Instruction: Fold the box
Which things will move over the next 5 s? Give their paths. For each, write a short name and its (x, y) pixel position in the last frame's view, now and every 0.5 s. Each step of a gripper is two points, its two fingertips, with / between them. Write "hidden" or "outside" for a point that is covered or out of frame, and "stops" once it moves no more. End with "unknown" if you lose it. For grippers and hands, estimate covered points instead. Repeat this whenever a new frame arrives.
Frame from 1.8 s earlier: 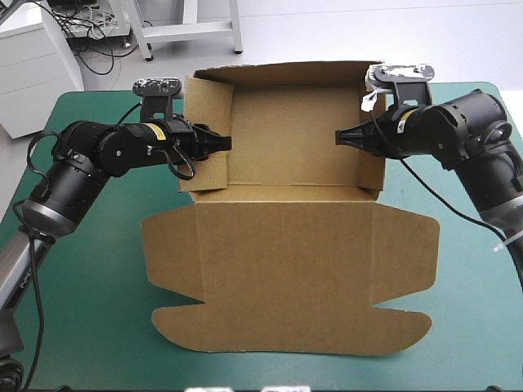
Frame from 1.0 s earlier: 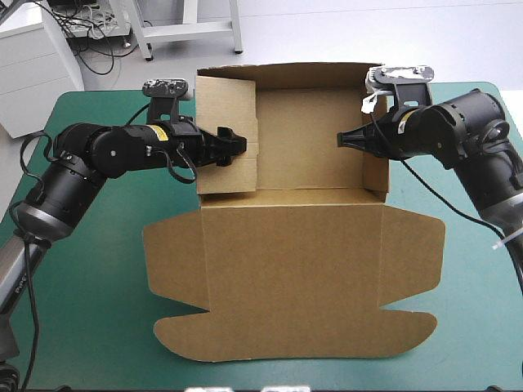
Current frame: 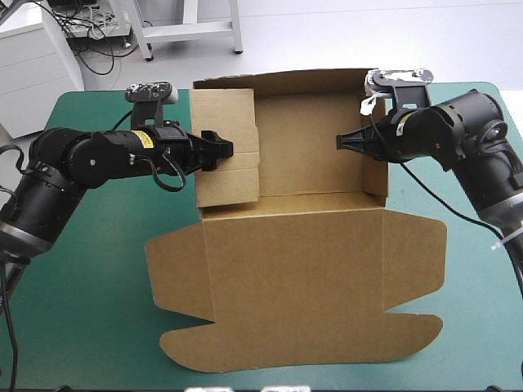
brown cardboard box: (293, 226) (293, 216) (297, 214) (301, 227) (292, 252) (286, 266) stops
left gripper: (185, 142)/(212, 136) (200, 148)/(219, 143) (212, 143)/(221, 142) (210, 151)/(218, 151) (220, 174)/(226, 174) (220, 188)/(228, 188) (215, 183)/(234, 184) (203, 158)/(235, 158) (164, 150)/(198, 146) (107, 162)/(137, 155) (67, 261)/(83, 325)
right gripper: (362, 143)/(370, 144) (362, 136)/(370, 137) (366, 136)/(374, 136) (369, 146)/(377, 147) (356, 175)/(364, 175) (344, 192)/(361, 191) (335, 194)/(370, 193) (334, 175)/(377, 175) (342, 154)/(386, 155) (350, 141)/(395, 144) (348, 167)/(391, 169)

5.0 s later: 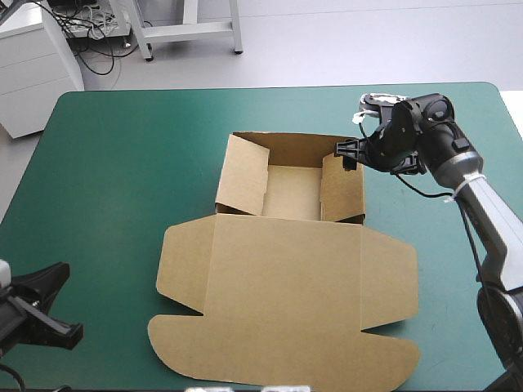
brown cardboard box: (286, 264) (286, 264) (286, 264) (297, 248) (366, 191) (454, 203) (469, 222) (470, 227) stops
left gripper: (66, 265)/(81, 331) (85, 282)/(100, 343) (100, 296)/(116, 353) (100, 296)/(116, 352) (100, 295)/(116, 351) (100, 292)/(117, 350) (100, 292)/(117, 350) (97, 291)/(115, 347) (101, 286)/(118, 342) (105, 281)/(123, 337) (109, 294)/(123, 359)
right gripper: (348, 167)/(391, 170) (341, 180)/(383, 184) (339, 192)/(374, 196) (366, 182)/(373, 183) (441, 130)/(448, 131) outside outside outside outside (406, 260)/(422, 210) (408, 323)/(428, 262)

